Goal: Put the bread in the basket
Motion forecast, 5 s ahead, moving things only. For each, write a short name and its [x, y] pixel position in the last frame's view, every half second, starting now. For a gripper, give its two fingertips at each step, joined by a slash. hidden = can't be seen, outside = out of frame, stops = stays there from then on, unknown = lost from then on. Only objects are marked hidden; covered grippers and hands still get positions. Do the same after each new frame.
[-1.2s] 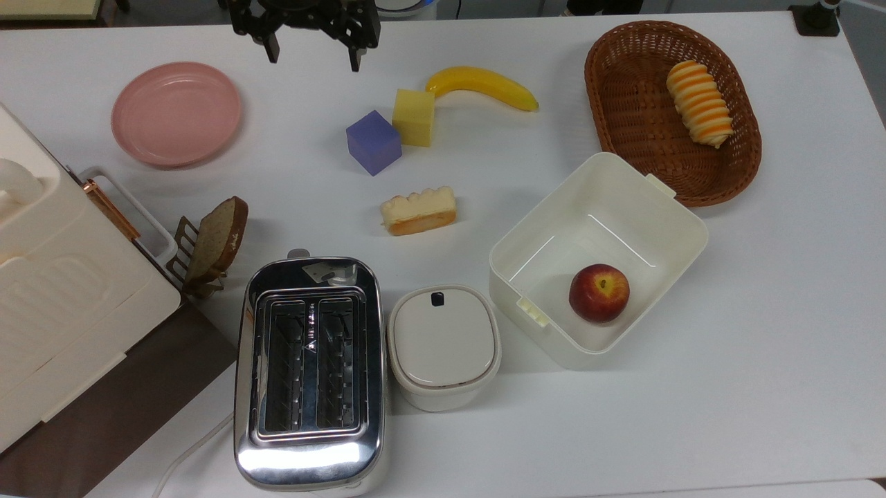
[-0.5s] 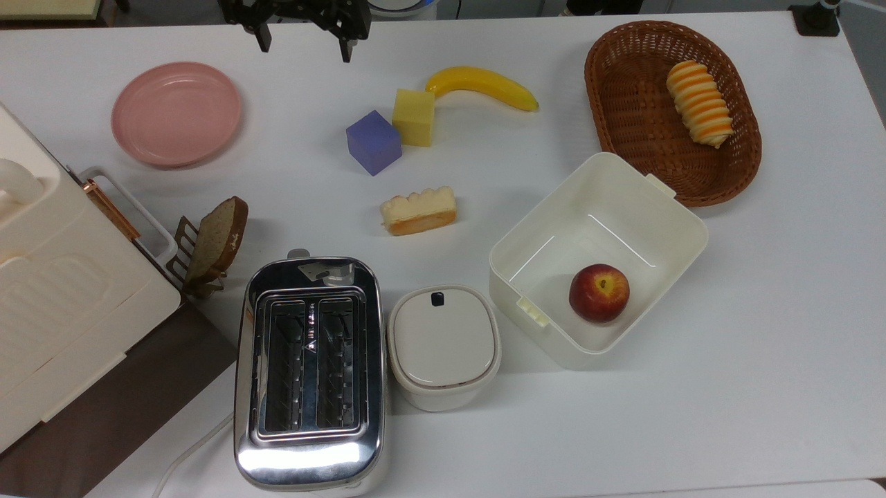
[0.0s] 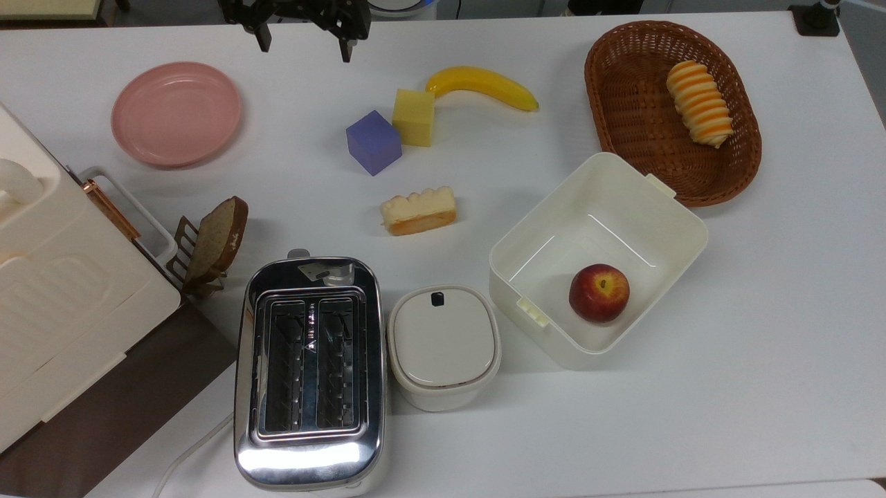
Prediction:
pale bread piece with golden crust: [418, 212] [418, 212] [418, 212] [418, 212] [418, 212] [418, 212] [418, 212] [413, 206] [418, 185] [477, 169] [571, 173]
gripper: [271, 47]/[344, 57] [273, 50]/[346, 60] [277, 54]/[350, 64] [279, 54]/[352, 64] [318, 105]/[386, 101] [323, 164]/[380, 136] [377, 213]/[424, 180] [399, 232]/[432, 206] [370, 184]/[406, 166] [466, 166]/[506, 153] [544, 171]/[588, 165]

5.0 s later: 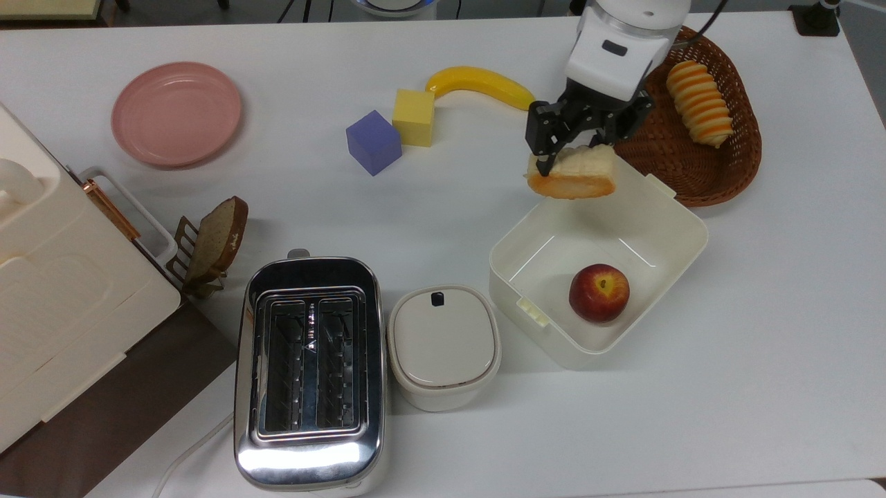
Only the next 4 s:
pale bread piece with golden crust: [570, 173] [574, 174] [577, 173] [616, 141] [631, 112] [650, 114] [672, 133] stops
gripper: [542, 171]/[586, 164] [547, 172]/[590, 166] [548, 172]/[592, 166] [587, 144]/[627, 136] [600, 117]/[640, 108] [624, 94]/[677, 81] [613, 95]/[669, 85] [449, 55]/[523, 64] [319, 66]/[391, 85]

